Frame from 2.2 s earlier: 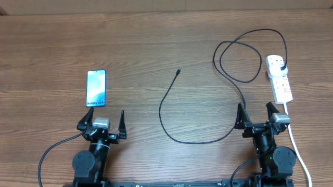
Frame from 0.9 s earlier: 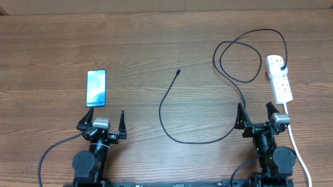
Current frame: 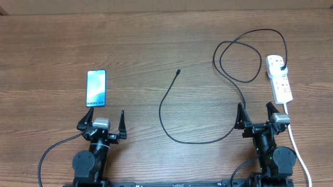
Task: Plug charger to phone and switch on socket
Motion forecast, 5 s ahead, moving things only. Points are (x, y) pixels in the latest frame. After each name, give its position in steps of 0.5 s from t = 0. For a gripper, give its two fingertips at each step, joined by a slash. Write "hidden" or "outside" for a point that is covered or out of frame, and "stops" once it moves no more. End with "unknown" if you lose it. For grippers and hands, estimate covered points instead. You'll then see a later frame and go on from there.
robot's left gripper: (94, 108)/(122, 111) (94, 108)/(122, 111) (94, 108)/(122, 111) (94, 108)/(122, 111) (94, 108)/(122, 111) (94, 108)/(122, 111) (94, 108)/(122, 111) (92, 109)/(120, 110) (90, 107)/(118, 107) (91, 108)/(118, 107) (89, 92)/(117, 91)

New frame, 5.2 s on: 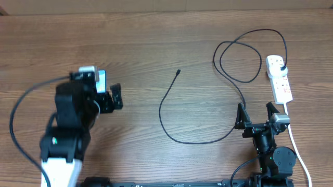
blue-screen smartphone: (96, 88) (96, 88) (96, 88) (96, 88) (96, 88) (95, 88) (95, 89) (96, 91) (99, 91) (106, 92) (113, 92)
robot's left gripper: (90, 88)/(119, 85) (90, 65)/(119, 62) (85, 77)/(111, 70) (85, 81)/(109, 74) (86, 88)/(110, 84) (84, 91)/(107, 88) (86, 92)/(107, 88) (88, 91)/(106, 88) (93, 93)/(110, 88) (96, 93)/(113, 87) (107, 94)/(119, 84)

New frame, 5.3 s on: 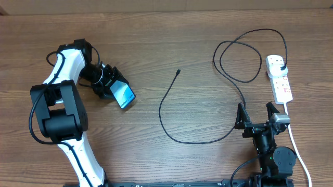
blue-screen smartphone: (118, 92) (114, 94) (109, 87) (107, 82) (110, 83) (118, 83) (119, 82) stops
robot's left gripper: (116, 95)/(127, 83) (112, 100)/(123, 87) (101, 92)/(114, 79) (103, 87)/(115, 73) (106, 88)/(118, 74) (114, 88)/(126, 74) (115, 86)/(127, 72) stops
robot's right gripper: (241, 104)/(268, 103) (241, 104)/(268, 103) (241, 104)/(268, 103) (241, 104)/(268, 103) (241, 104)/(268, 103) (241, 104)/(268, 103) (233, 107)/(258, 103) (224, 113)/(244, 106) (223, 111)/(241, 105) (220, 95)/(236, 93) (211, 88)/(220, 94)

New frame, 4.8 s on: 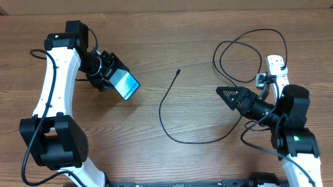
blue-screen smartphone: (120, 80) (121, 79) (123, 78) (127, 76) (130, 75) stops
robot's left gripper: (116, 86)/(127, 71) (118, 87)/(127, 70) (124, 86)/(132, 68) (132, 84)/(138, 64) stops
robot's right gripper: (217, 90)/(228, 97) (195, 87)/(205, 94) (188, 83)/(197, 92) (188, 83)/(197, 92) (188, 86)/(198, 96) stops

